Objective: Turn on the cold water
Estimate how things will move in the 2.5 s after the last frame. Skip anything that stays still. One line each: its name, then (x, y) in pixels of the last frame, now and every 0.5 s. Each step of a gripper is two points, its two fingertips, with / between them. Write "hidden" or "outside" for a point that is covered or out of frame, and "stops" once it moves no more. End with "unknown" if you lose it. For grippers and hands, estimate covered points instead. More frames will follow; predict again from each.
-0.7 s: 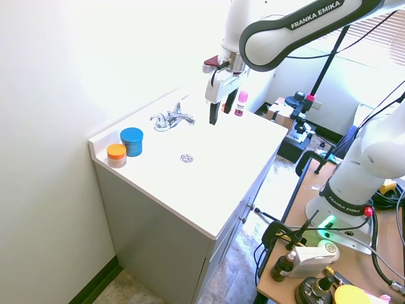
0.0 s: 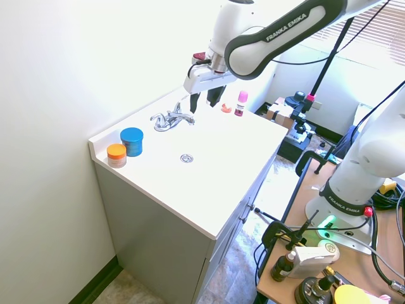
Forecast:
robot gripper: (192, 113)/(212, 106) (177, 98)/(197, 94) (179, 98)/(198, 94) (181, 100)/(200, 94) (190, 103)/(208, 96) (195, 107)/(213, 100)

